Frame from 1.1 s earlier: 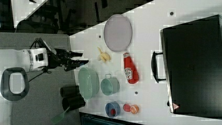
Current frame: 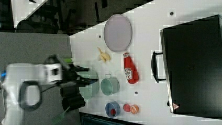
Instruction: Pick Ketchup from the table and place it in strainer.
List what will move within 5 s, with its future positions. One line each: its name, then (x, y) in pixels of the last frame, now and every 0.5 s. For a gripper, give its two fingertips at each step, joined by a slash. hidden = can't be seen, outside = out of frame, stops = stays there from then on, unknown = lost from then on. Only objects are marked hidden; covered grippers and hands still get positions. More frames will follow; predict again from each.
red ketchup bottle: (131, 69) (131, 69) (131, 69) (131, 69) (131, 69) (119, 71) (106, 74) (93, 76) (81, 78) (75, 80) (78, 85)
robot gripper: (89, 69)/(98, 80) (103, 69)/(110, 77) (116, 69)/(123, 73) (127, 70)/(132, 71) (132, 71)/(138, 73) (121, 74)/(127, 75) (108, 77)/(114, 78) (95, 79)/(102, 80) (82, 81)/(89, 82) (76, 85)/(81, 85) (79, 89)/(84, 90)

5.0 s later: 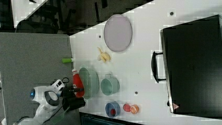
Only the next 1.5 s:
red ketchup bottle: (78, 85) (83, 85) (85, 85) (88, 85)
robot gripper: (79, 89)/(84, 90) (83, 89)/(88, 90) (70, 82)/(76, 85) (57, 74)/(65, 81)

